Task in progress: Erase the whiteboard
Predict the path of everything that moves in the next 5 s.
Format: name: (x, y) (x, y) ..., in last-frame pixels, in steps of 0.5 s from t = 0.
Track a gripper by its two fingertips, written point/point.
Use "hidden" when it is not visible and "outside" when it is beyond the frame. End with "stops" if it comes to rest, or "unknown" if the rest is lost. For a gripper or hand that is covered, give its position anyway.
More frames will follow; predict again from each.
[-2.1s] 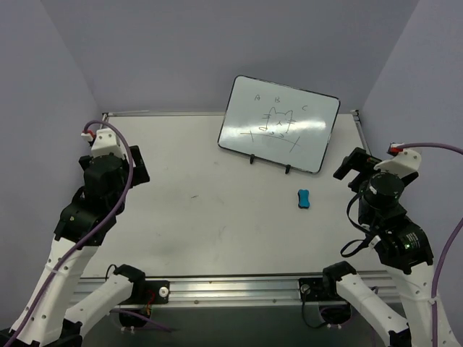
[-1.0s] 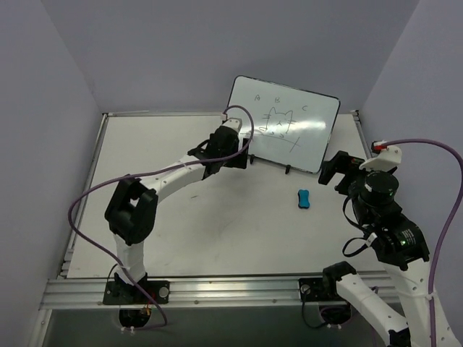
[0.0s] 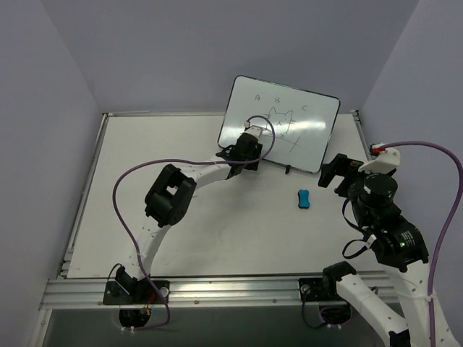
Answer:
black-framed whiteboard: (279, 124) (279, 124) (278, 124) (278, 124) (262, 130) (242, 138) (230, 142) (230, 146) (229, 151) stops
robot's left gripper: (246, 159)/(257, 162) (248, 157)/(257, 160) (250, 160)/(255, 161) (250, 160)/(253, 161) (238, 168)/(241, 168) (219, 182)/(222, 181) (217, 188)/(220, 187) (219, 195)/(222, 195) (217, 203)/(228, 200) (204, 213)/(227, 210) (131, 133)/(155, 121)
robot's right gripper: (323, 165)/(352, 172) (323, 166)/(353, 172) (323, 166)/(353, 172) (324, 166)/(354, 172) (325, 166)/(354, 173) (321, 169)/(350, 174) (318, 171)/(347, 176) (317, 171)/(347, 176) (317, 171)/(345, 176) stops

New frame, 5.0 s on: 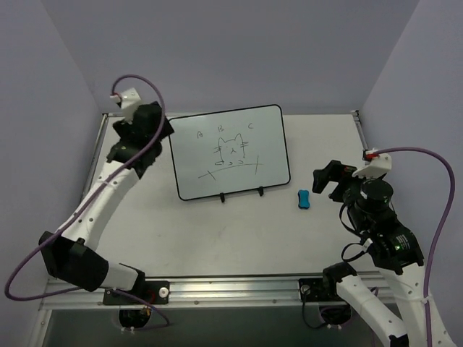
blue eraser: (304, 199) (304, 199) (304, 199) (304, 199) (304, 199) (304, 199) (304, 199) (304, 199) (303, 199) (296, 192) (255, 159)
robot's left gripper: (140, 137)/(164, 125) (148, 109)/(164, 107) (166, 119)/(174, 118) (177, 126)/(181, 125) (178, 126)/(180, 126) stops
robot's right gripper: (314, 171)/(342, 176) (307, 177)/(334, 180) (298, 183)/(324, 182) (296, 184)/(322, 183) (295, 184)/(321, 183) (294, 180)/(320, 181) (305, 178)/(326, 184) (298, 192)/(311, 195) (298, 197)/(305, 199) (297, 195)/(301, 196) (249, 151)/(254, 151)

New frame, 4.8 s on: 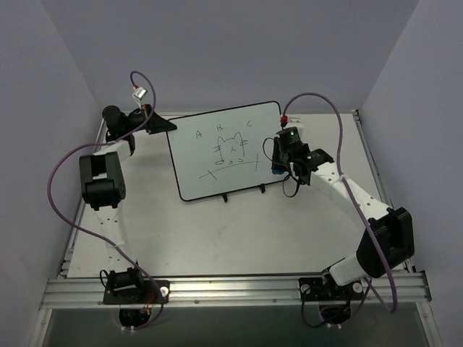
blue eraser: (279, 165) (209, 146) (195, 147) (200, 141) (207, 134) (229, 127) (253, 124) (254, 127) (218, 151) (234, 142) (245, 137)
robot's right gripper: (275, 164)/(280, 164) (207, 145)/(211, 144) (194, 144)/(198, 142) (199, 137)/(203, 135) (208, 130)/(212, 129) (227, 122)/(231, 122) (255, 119)/(259, 119) (250, 122)/(254, 122) (210, 149)/(214, 148) (227, 137)/(231, 137) (246, 129)/(250, 128)

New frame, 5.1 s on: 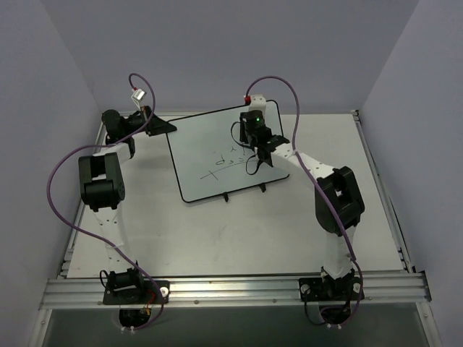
blue eraser: (246, 137) (208, 165) (249, 146) (250, 148) (208, 184) (233, 165) (259, 156) (261, 154) (260, 147) (257, 162) (268, 157)
robot's right gripper: (242, 130)/(246, 130) (205, 159)/(209, 158) (246, 140)/(250, 140) (249, 141)/(253, 141) (203, 179)/(207, 178) (227, 160)/(230, 160) (258, 150)/(262, 150) (257, 150)/(260, 150) (256, 142)/(260, 141) (253, 157)/(257, 156) (263, 153)/(266, 153)

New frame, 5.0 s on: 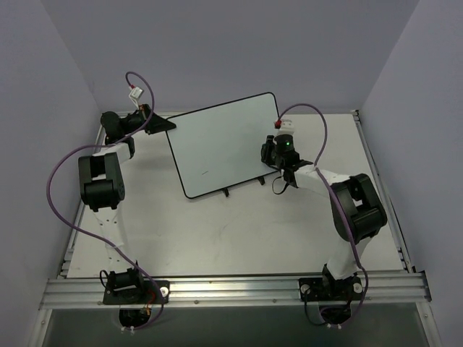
blue eraser: (268, 157) (274, 153) (209, 177) (191, 185) (229, 170) (280, 161) (320, 175) stops
robot's left gripper: (176, 125)/(176, 125) (175, 124)/(175, 124) (175, 125)/(175, 125) (173, 124)/(173, 124) (177, 123)/(177, 123) (177, 124)/(177, 124) (178, 123)/(178, 123) (181, 122)/(181, 123) (181, 123)/(181, 125) (177, 120)/(177, 123) (167, 115)/(170, 119)
robot's right gripper: (265, 152)/(269, 152) (269, 148)/(272, 148) (205, 171)/(209, 170) (187, 177)/(190, 176) (223, 164)/(227, 163) (280, 148)/(284, 149) (318, 176)/(322, 177) (317, 172)/(321, 173) (314, 174)/(321, 177) (314, 172)/(321, 175) (310, 169)/(327, 175)

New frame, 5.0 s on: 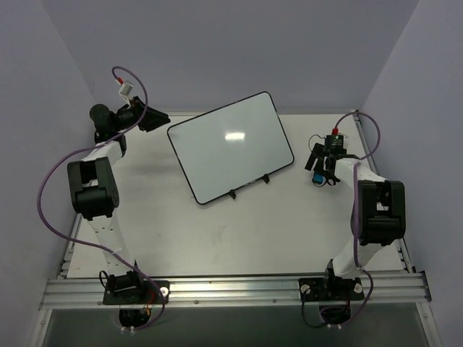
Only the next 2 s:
robot's left gripper: (168, 115)/(170, 119) (129, 79)/(151, 76) (89, 139)/(121, 131) (95, 186)/(126, 178) (91, 188)/(122, 178)
robot's right gripper: (310, 169)/(327, 175) (311, 147)/(337, 154) (346, 152)/(378, 162) (347, 171)/(379, 181) (344, 170)/(377, 179)

